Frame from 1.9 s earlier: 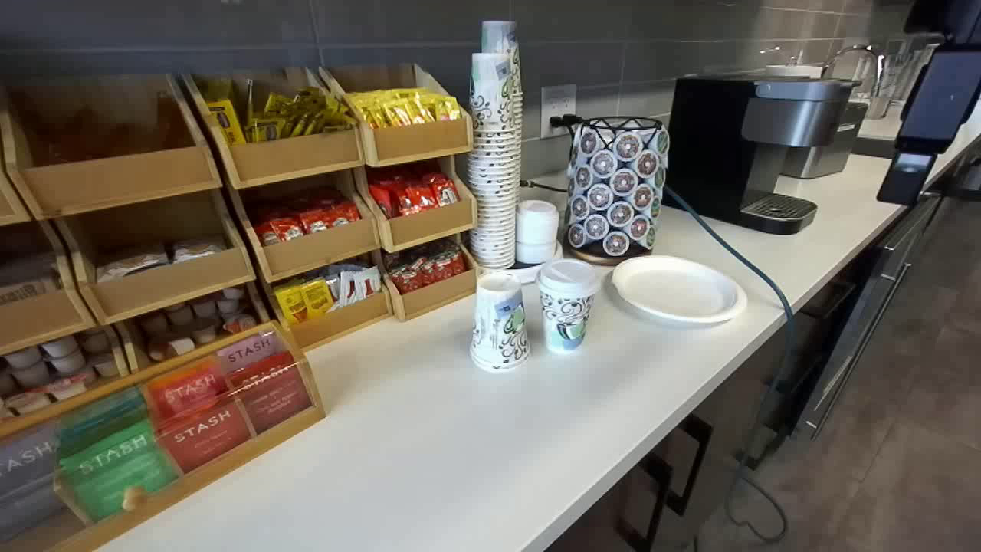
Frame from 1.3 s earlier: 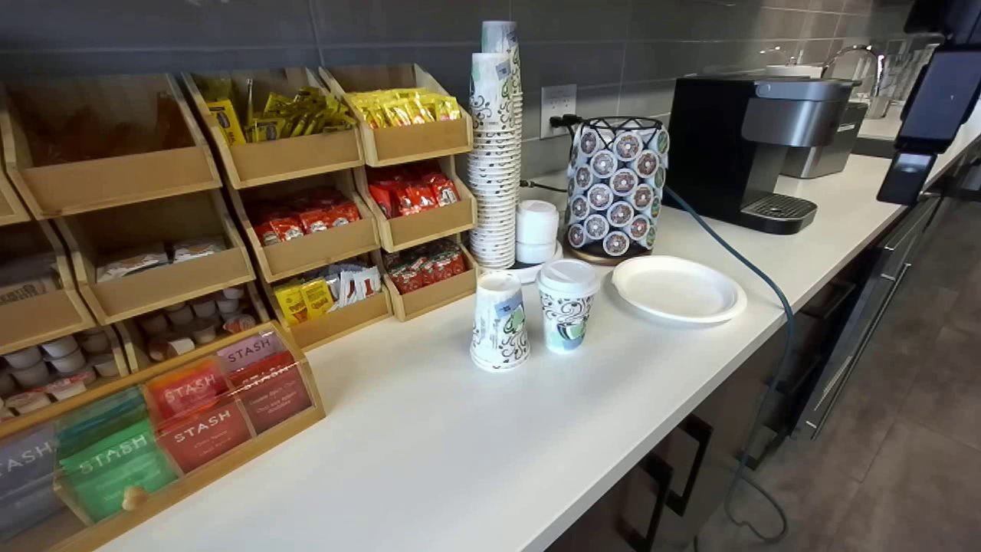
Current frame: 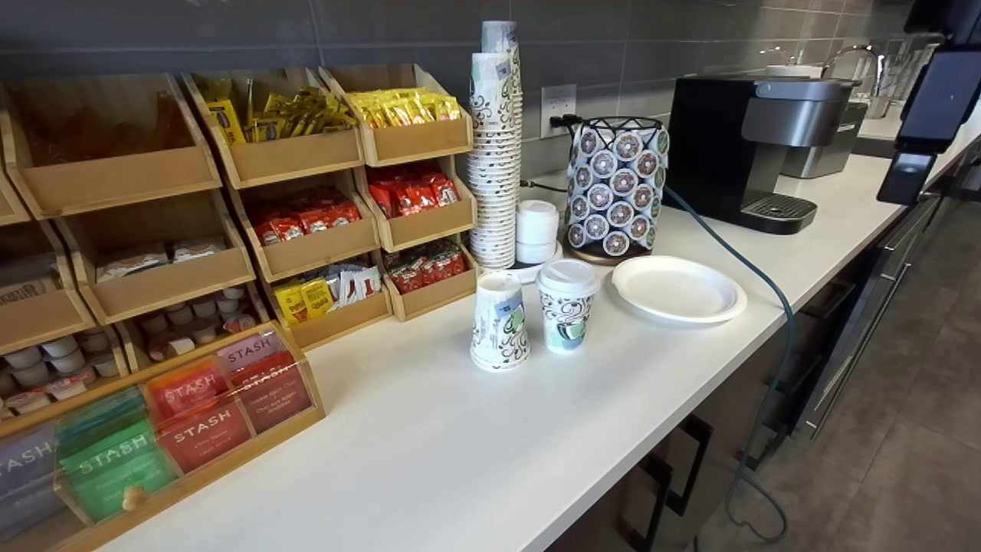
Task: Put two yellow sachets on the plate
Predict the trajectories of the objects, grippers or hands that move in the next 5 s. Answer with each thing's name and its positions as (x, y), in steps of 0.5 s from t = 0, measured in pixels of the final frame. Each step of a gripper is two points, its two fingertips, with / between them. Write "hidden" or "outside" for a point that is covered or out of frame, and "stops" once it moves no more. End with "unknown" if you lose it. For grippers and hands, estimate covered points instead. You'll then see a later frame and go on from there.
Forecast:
gripper: (903, 181)/(894, 202) (845, 180)/(834, 202) (660, 152)/(617, 170) (570, 85)/(516, 88) (534, 80)/(480, 86) (526, 82)/(472, 89) (467, 100)/(416, 109) (433, 93)/(382, 98) (414, 96)/(376, 101) (396, 92)/(380, 94) (393, 98)/(383, 100)

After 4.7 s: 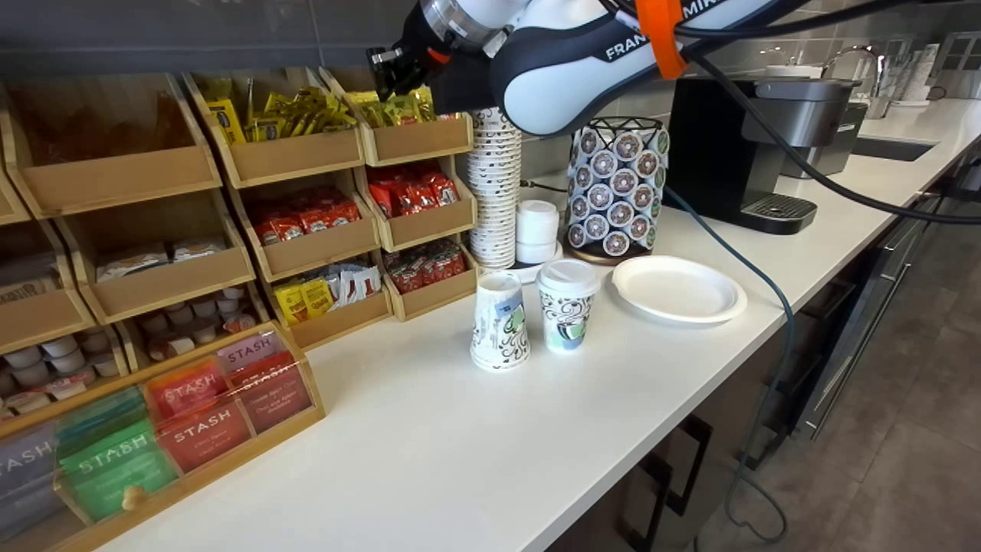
yellow sachet: (402, 109) (403, 95) (405, 81) (405, 69) (401, 60) (406, 64) (451, 116) (508, 161) (569, 184) (630, 201) (659, 209)
yellow sachet: (395, 113) (397, 102) (398, 90) (397, 80) (390, 72) (394, 76) (440, 127) (497, 172) (559, 193) (622, 209) (651, 216)
gripper: (396, 93)/(380, 95) (390, 100)/(386, 100) (388, 82)/(388, 82) (386, 36)/(385, 36) (387, 18)/(387, 18) (380, 30)/(379, 29) (427, 89)/(426, 89) (489, 139)/(488, 139) (570, 182)/(569, 182) (636, 187)/(636, 187) (638, 188)/(637, 188)

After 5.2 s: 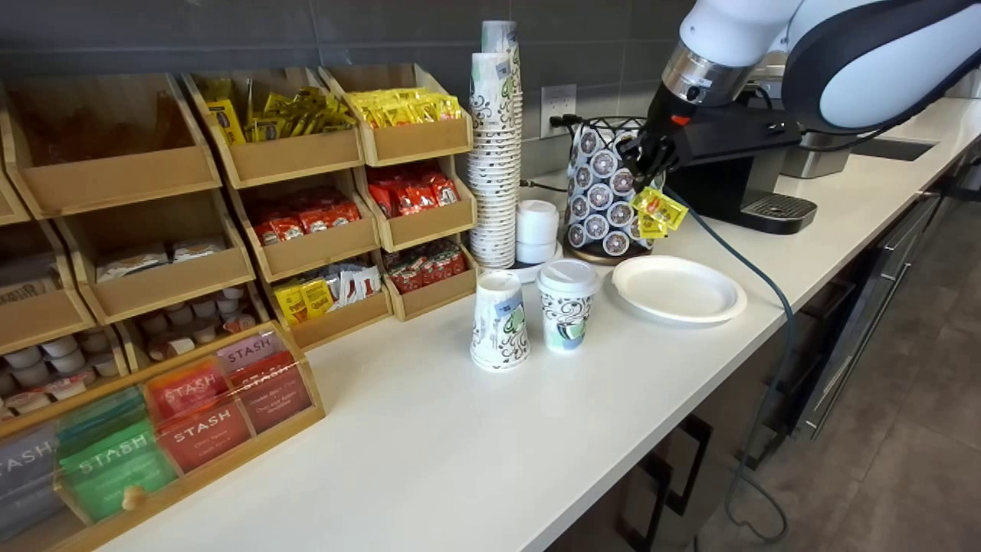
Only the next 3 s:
yellow sachet: (659, 209) (661, 247) (674, 261) (679, 292) (682, 302) stops
yellow sachet: (651, 216) (657, 256) (671, 268) (675, 296) stops
gripper: (638, 189)/(637, 189) (638, 234)/(638, 234) (651, 249)/(651, 249) (655, 274)/(650, 276) (680, 243)/(655, 254) (752, 201)/(718, 217) (807, 181)/(769, 196)

